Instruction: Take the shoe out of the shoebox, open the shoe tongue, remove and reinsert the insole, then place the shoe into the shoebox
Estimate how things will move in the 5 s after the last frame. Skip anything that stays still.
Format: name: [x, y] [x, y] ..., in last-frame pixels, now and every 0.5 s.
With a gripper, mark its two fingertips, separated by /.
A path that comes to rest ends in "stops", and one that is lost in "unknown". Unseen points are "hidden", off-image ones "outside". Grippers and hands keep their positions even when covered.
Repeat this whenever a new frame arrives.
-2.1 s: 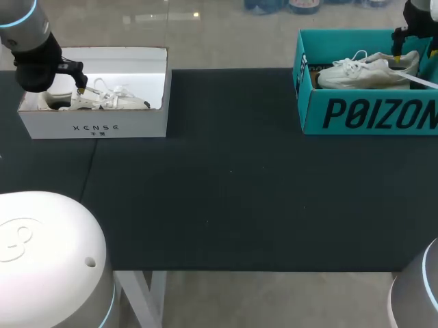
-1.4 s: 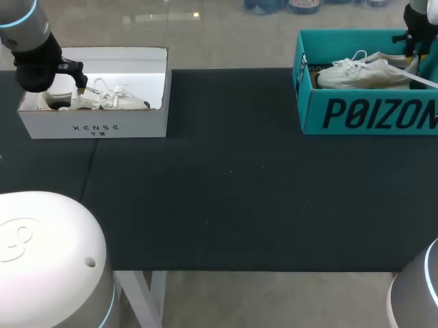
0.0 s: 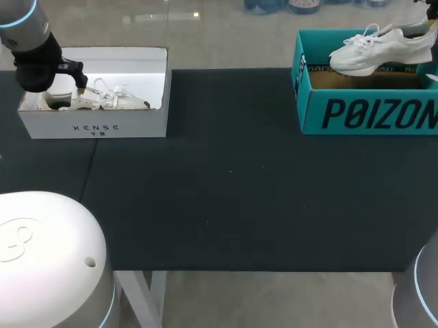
white sneaker: [383, 51] [377, 47] [371, 42] [345, 86] [314, 141] [292, 174] [281, 174] [271, 175] [267, 175] stops
robot's right gripper: [432, 25]/[435, 25] outside [433, 10]/[436, 10] [411, 69]/[414, 69] [370, 136]/[373, 136] [341, 156]/[344, 157] [324, 156]/[326, 156] [322, 164]/[325, 164] [311, 155]/[337, 156] [337, 149]/[365, 139] [347, 158]/[360, 138]

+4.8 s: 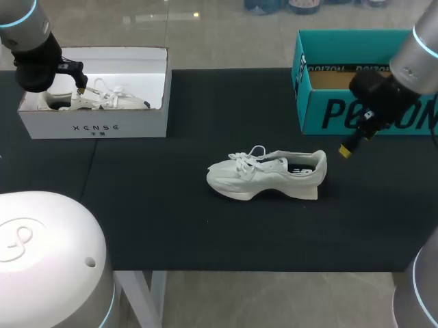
robot's right gripper: [344, 155]/[363, 139] [358, 164]/[360, 140] [375, 163]/[371, 136] [367, 173]/[363, 144] [371, 171]/[368, 143] [374, 176]/[372, 147] [371, 178]/[369, 151] [372, 177]/[369, 150] [372, 177]/[369, 150] [380, 180]/[377, 154] [368, 191]/[365, 163]

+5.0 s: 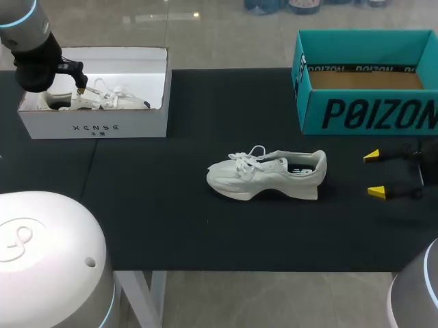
robot's left gripper: [81, 91]/[48, 88] [81, 91]/[48, 88] [81, 91]/[48, 88] [81, 91]/[48, 88] [81, 91]/[48, 88] [81, 91]/[48, 88] [81, 91]/[48, 88] [81, 91]/[48, 88] [81, 91]/[48, 88] [97, 92]/[65, 88] [161, 102]/[129, 97]
robot's right gripper: [368, 191]/[365, 163] [349, 192]/[345, 165] [337, 187]/[333, 160] [323, 188]/[319, 161] [314, 189]/[310, 163] [309, 191]/[305, 165] [308, 194]/[304, 168] stops

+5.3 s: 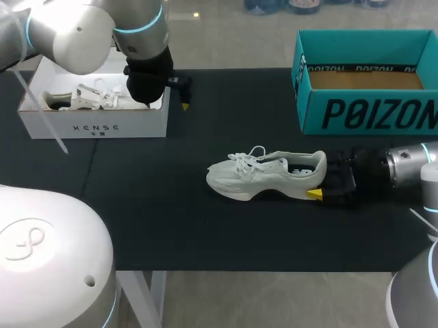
robot's left gripper: [183, 106]/[150, 100] [188, 97]/[155, 94] [196, 107]/[164, 118] [191, 97]/[168, 121] [185, 92]/[177, 122] [186, 92]/[185, 123] [202, 107]/[216, 131] [201, 111]/[221, 121] [200, 118]/[223, 124] [226, 137]/[258, 144] [228, 137]/[260, 146]

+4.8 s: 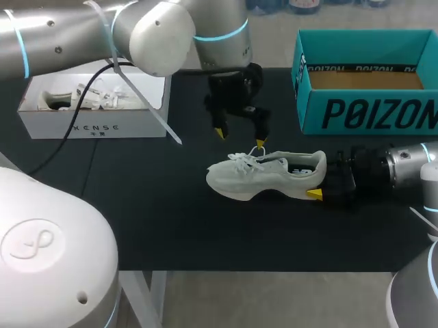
robot's left gripper: [228, 137]/[260, 146] [228, 137]/[260, 146] [227, 139]/[259, 147] [250, 138]/[285, 145] [259, 154]/[295, 161] [255, 161]/[290, 166] [261, 157]/[295, 162] [263, 163]/[296, 167] [260, 163]/[292, 168] [259, 164]/[290, 171] [257, 168]/[287, 175]

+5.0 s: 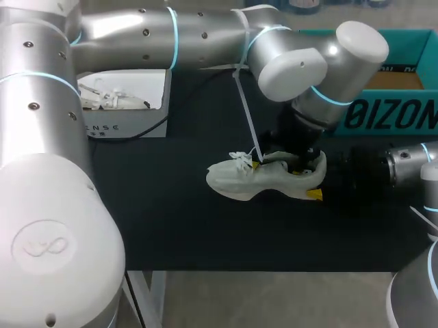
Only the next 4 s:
robot's left gripper: [257, 168]/[287, 175] [260, 168]/[278, 172] [260, 163]/[273, 165] [245, 163]/[265, 166] [251, 161]/[264, 163] [254, 156]/[261, 157] [245, 162]/[246, 163] [238, 166]/[238, 166] [235, 158]/[256, 159]

